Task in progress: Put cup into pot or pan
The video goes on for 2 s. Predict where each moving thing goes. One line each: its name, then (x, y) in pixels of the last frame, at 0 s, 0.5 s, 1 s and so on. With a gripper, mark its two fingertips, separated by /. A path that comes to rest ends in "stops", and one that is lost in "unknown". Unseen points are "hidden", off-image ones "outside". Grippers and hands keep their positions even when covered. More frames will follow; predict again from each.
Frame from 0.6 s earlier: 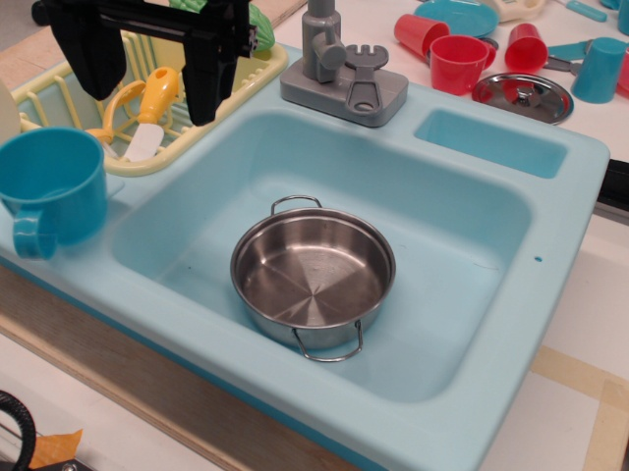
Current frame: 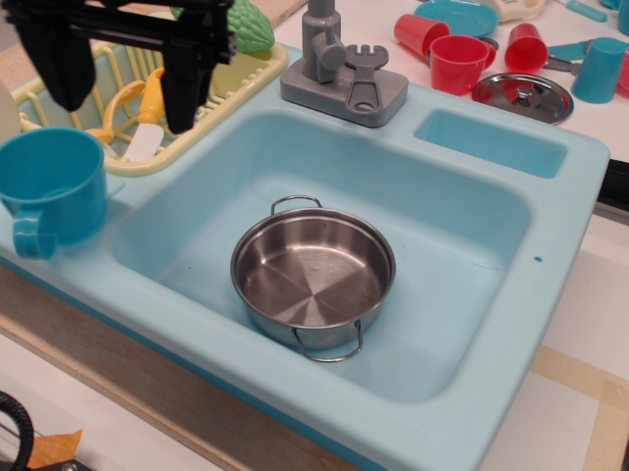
blue plastic cup: (52, 190) (52, 190) (52, 193) (57, 199) (76, 200)
black robot gripper: (72, 109)/(180, 132) (44, 163)/(151, 175) (60, 192)/(135, 202) (89, 203)/(120, 213) (108, 200)/(139, 211)

